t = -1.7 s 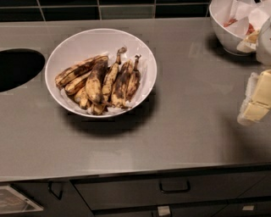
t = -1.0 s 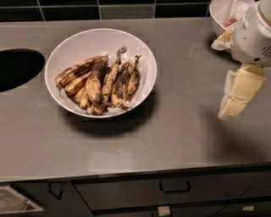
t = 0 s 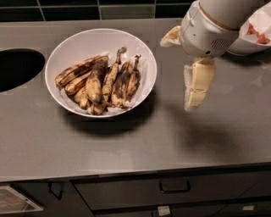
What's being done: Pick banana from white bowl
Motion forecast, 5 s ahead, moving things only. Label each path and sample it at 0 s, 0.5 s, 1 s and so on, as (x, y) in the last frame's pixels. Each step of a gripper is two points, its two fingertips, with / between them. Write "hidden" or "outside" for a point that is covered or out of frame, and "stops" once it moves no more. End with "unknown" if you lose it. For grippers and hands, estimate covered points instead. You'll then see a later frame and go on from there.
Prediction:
robot gripper: (161, 45)/(189, 109) (143, 40)/(173, 107) (124, 35)/(157, 105) (107, 32)/(145, 98) (91, 27)/(137, 85) (77, 25)/(127, 79) (70, 34)/(121, 84) (76, 56)/(113, 91) (76, 64)/(111, 94) (72, 66)/(108, 95) (68, 66)/(103, 94)

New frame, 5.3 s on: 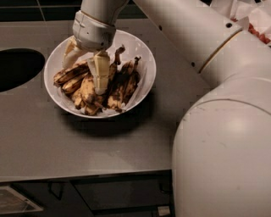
robot gripper: (65, 67)/(100, 93) (67, 71)/(97, 94) (73, 71)/(101, 96) (75, 71)/(101, 96) (73, 67)/(100, 93) (70, 62)/(98, 89) (74, 67)/(94, 86) (75, 70)/(95, 88) (76, 72)/(96, 90) (78, 74)/(98, 93) (80, 77)/(97, 93)

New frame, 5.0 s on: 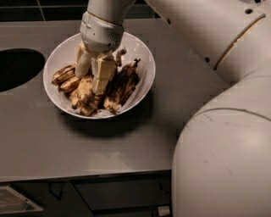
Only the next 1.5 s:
overripe banana: (89, 83) (88, 83) (85, 82) (73, 73)
robot gripper: (80, 77)/(97, 93) (81, 76)/(96, 92) (80, 75)/(93, 88) (71, 64)/(82, 79)

